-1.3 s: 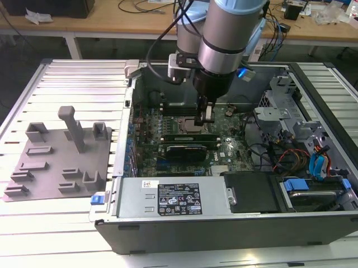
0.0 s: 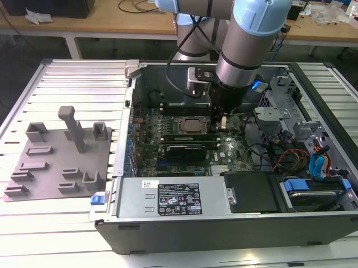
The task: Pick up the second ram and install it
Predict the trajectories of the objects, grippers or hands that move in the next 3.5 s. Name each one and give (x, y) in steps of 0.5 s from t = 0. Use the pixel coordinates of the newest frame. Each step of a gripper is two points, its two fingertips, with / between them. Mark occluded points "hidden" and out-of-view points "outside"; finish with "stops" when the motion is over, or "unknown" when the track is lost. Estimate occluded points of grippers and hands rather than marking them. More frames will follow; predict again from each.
gripper: (209, 136)/(209, 136) (210, 138)/(210, 138) (209, 136)/(209, 136) (197, 138)/(197, 138) (178, 138)/(178, 138) (174, 140)/(174, 140) (174, 136)/(174, 136) (186, 133)/(186, 133)

